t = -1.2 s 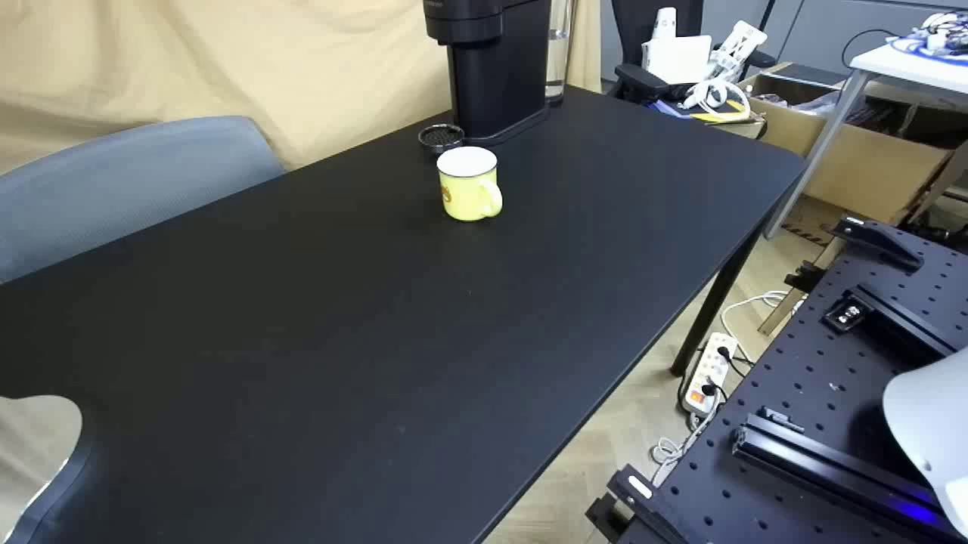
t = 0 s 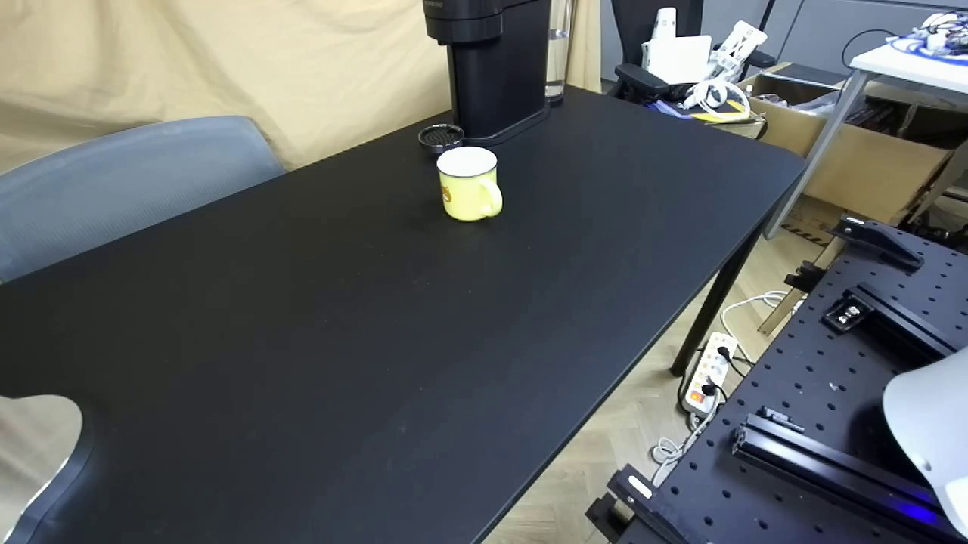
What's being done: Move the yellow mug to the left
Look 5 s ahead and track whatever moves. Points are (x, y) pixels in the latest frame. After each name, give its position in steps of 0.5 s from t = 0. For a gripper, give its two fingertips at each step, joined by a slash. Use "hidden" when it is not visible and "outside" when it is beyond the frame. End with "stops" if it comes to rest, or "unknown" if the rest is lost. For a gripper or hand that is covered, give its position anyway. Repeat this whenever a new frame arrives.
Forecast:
yellow mug: (470, 183) (470, 183) (470, 183) (470, 183) (470, 183) (470, 183) (470, 183) (467, 181) (454, 178) (438, 175) (393, 168)
gripper: outside outside (516, 39)/(455, 57) (525, 56)/(467, 75) (502, 110)/(453, 131) (463, 135)/(414, 159) (473, 156)/(424, 179) (460, 174)/(425, 189) (425, 177)/(414, 180) (414, 178)/(408, 180) (370, 172)/(364, 175)

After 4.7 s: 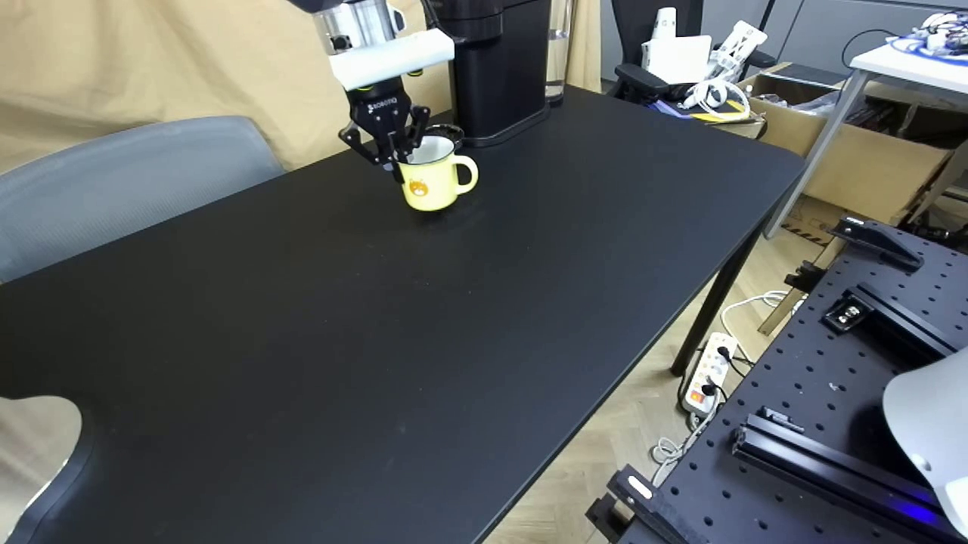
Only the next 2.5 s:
yellow mug: (433, 174) (373, 169) (321, 212) (309, 272) (307, 284) (304, 292)
gripper: (406, 177)/(401, 179) (341, 175)/(335, 178) (287, 220)/(280, 224) (274, 287)/(267, 292) (271, 310)/(264, 316) (300, 295)/(270, 322)

